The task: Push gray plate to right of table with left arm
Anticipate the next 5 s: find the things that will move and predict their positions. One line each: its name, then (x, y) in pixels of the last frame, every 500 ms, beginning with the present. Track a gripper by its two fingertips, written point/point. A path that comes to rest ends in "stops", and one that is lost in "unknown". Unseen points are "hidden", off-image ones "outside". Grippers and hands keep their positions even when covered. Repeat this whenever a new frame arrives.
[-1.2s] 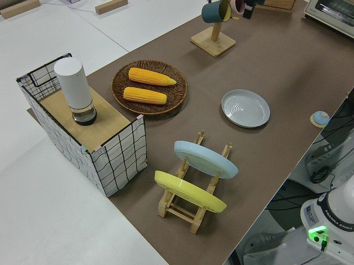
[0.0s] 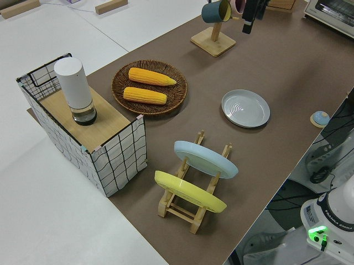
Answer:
gray plate: (246, 108) (246, 108) (246, 108) (245, 108) (245, 108) (248, 101) (253, 94) (274, 77) (282, 69) (288, 64) (292, 59)
black robot gripper: (246, 33)/(259, 18) (239, 77)/(251, 61) (233, 108)/(246, 92) (230, 122)/(240, 110) (231, 122)/(235, 117) (238, 116)/(241, 113) (246, 110)/(248, 107) (271, 92)/(273, 90) (280, 85)/(282, 79) (286, 82)/(287, 71) (288, 78)/(290, 63)

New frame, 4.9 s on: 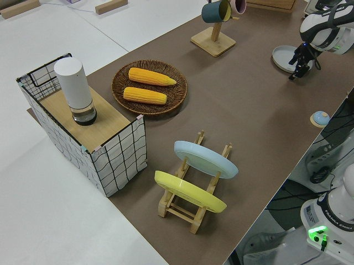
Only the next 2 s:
black robot gripper: (291, 78)/(291, 63) (272, 73)/(277, 59) (252, 67)/(263, 55) (230, 65)/(246, 53) (232, 41)/(248, 28)

